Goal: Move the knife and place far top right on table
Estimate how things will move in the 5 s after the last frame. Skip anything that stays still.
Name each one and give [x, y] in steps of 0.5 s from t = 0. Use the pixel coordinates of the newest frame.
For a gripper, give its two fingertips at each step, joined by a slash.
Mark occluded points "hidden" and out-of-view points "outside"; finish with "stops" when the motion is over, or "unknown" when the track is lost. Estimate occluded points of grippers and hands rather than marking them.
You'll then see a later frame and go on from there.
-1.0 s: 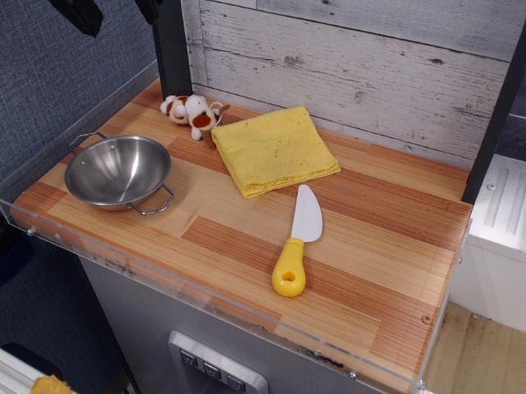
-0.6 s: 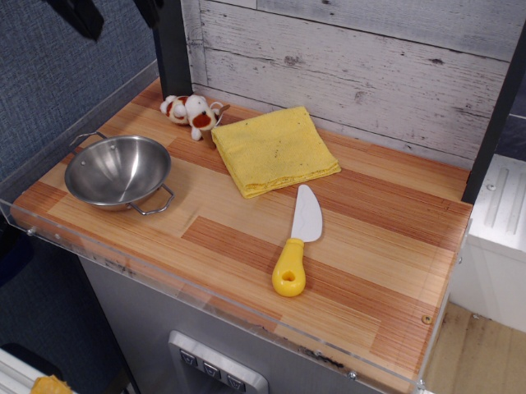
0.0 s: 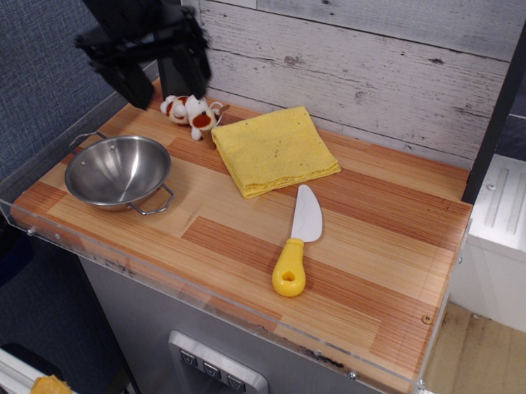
toy knife with yellow handle: [297, 240] [297, 240] [297, 240] [297, 240] [297, 240] [294, 238] [289, 233] [302, 191] [343, 118] [390, 144] [402, 169]
black robot gripper: [144, 108]/[201, 98] [187, 165]/[246, 167] [226, 222]/[288, 236] [242, 250]/[302, 267] [257, 278]/[317, 299] [258, 279]/[310, 297] [254, 275]/[293, 287] [265, 235]/[305, 247] [304, 163]/[345, 175] [350, 186]/[390, 201] [364, 209]/[403, 224]

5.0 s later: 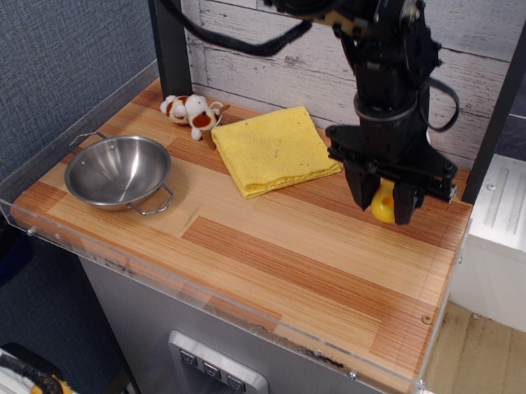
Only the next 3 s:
toy knife with yellow handle: [402, 169] [402, 185] [404, 200] [394, 205] stops
black robot gripper: [364, 209]/[403, 224] [365, 222]/[402, 237] [367, 235]/[403, 250] [348, 238]/[399, 259] [343, 228]/[399, 250] [311, 181]/[373, 202] [264, 144]/[328, 162]

